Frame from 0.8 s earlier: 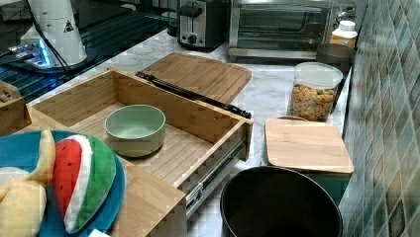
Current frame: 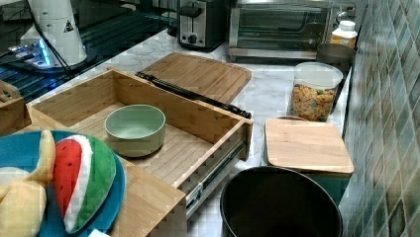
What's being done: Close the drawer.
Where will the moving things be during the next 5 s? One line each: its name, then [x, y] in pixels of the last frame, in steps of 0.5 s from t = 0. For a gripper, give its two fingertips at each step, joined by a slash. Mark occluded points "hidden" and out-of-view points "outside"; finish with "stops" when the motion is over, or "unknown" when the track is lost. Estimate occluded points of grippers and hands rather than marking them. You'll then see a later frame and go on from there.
wooden drawer with black handle: [143, 130] [143, 130] [143, 130] [143, 130] [143, 130] [143, 130] [135, 135] [116, 148] [99, 160] [85, 170] [71, 181]
green bowl: [135, 130] [135, 130] [135, 130] [135, 130] [135, 130] [135, 130] [127, 135] [105, 148] [93, 156] hidden hidden
robot gripper: outside outside [236, 68]/[240, 69] [230, 80]/[234, 81] [224, 91]/[229, 92] [211, 97]/[216, 99] [193, 104]/[198, 106] [177, 115]/[183, 117] [163, 126]/[168, 128] [150, 136]/[156, 138] [137, 146]/[143, 148]

